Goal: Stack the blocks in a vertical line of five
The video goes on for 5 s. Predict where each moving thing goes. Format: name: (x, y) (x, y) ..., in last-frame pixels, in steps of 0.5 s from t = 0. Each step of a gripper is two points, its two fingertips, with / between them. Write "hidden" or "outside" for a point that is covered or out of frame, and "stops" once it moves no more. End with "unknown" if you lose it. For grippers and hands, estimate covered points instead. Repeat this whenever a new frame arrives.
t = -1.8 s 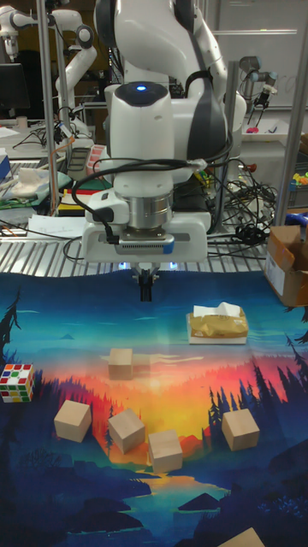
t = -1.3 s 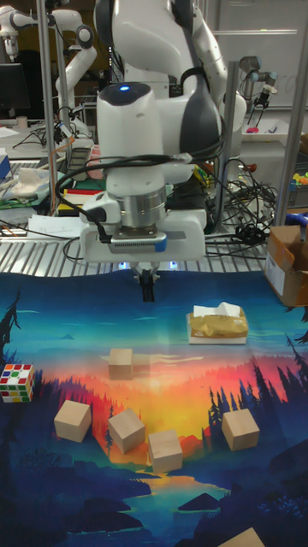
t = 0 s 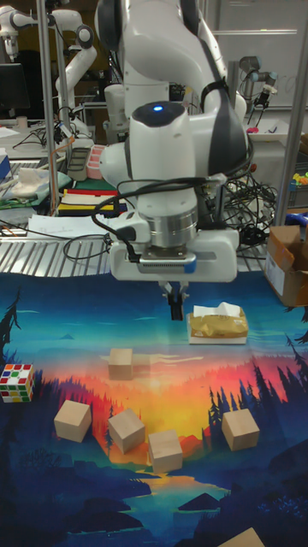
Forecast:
robot gripper with black fingers: (174, 320)/(180, 320) (181, 327)/(188, 328) (188, 336)/(195, 336) (194, 345)/(201, 346) (194, 346)/(201, 347) (194, 346)/(201, 347) (194, 345)/(201, 346) (203, 356)/(210, 357) (212, 368)/(219, 368) (214, 375)/(225, 375) (214, 383)/(232, 381)

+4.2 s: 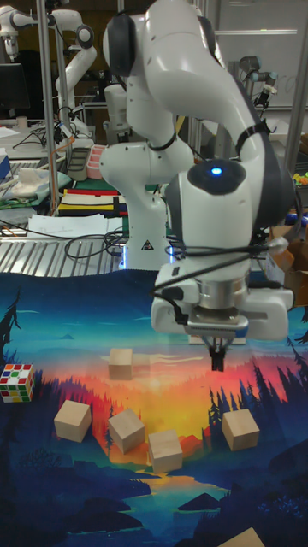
robot gripper with black fingers: (214, 370)/(221, 371) (214, 378)/(228, 377) (214, 386)/(234, 384) (214, 394)/(241, 391) (214, 402)/(248, 397) (213, 410)/(255, 404) (213, 418)/(262, 411) (217, 426)/(268, 417) (222, 430)/(271, 420) (221, 430)/(270, 420) (220, 431)/(268, 421)

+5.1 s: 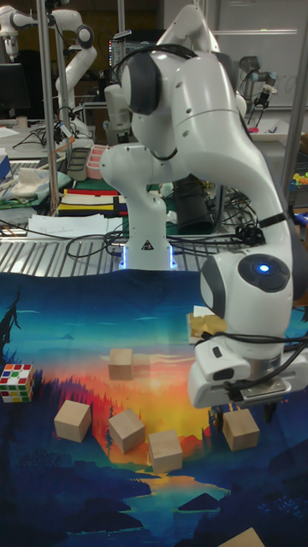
wooden cube block: (241, 430) (241, 430) (242, 430) (242, 429) (243, 429) (242, 422) (237, 403) (232, 384) (221, 377) (206, 371) (200, 369)
robot gripper with black fingers: (219, 431)/(268, 422) (222, 431)/(266, 422) (224, 431)/(264, 423) (226, 431)/(262, 423) (228, 431)/(260, 424) (227, 423)/(257, 417) (221, 402)/(253, 400) (216, 382)/(249, 382) (206, 374)/(238, 375) (191, 367)/(223, 370) (185, 364)/(216, 368)

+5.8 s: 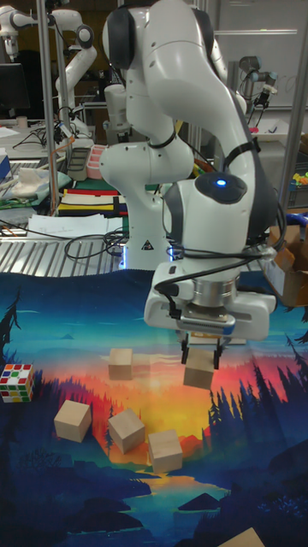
wooden cube block: (199, 369) (199, 369) (198, 367) (197, 357) (185, 350) (170, 344) (154, 342) (137, 342) (126, 342) stops
robot gripper with black fingers: (184, 363)/(216, 369) (184, 363)/(216, 369) (183, 361)/(215, 367) (182, 351)/(213, 357) (171, 345)/(200, 350) (156, 340)/(185, 343) (140, 338)/(169, 340) (123, 339)/(152, 340) (113, 340)/(141, 340) stops

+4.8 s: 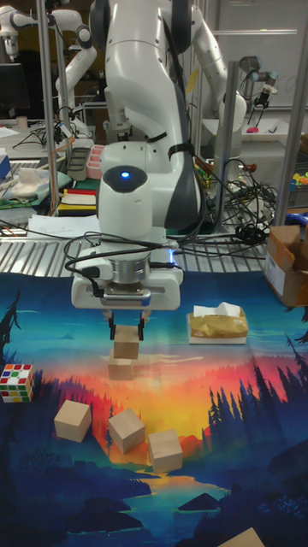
wooden cube block: (126, 342) (126, 341) (125, 340) (122, 341) (119, 343) (118, 344) (118, 344) stops
robot gripper with black fingers: (113, 340)/(141, 340) (112, 338)/(140, 339) (112, 337)/(140, 339) (109, 339)/(137, 340) (106, 340)/(133, 340) (105, 341)/(132, 341) (105, 342)/(132, 342) (105, 343)/(132, 343) stops

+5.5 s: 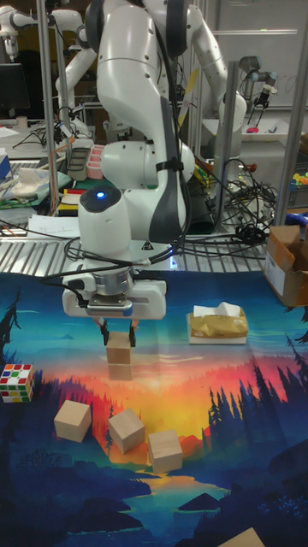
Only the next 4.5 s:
robot gripper with black fingers: (106, 345)/(133, 346) (104, 345)/(135, 346) (101, 344)/(139, 346) (100, 341)/(141, 345) (100, 336)/(143, 343) (101, 330)/(144, 340) (102, 336)/(142, 352) (102, 342)/(140, 364) (105, 349)/(141, 373) (109, 356)/(143, 383)

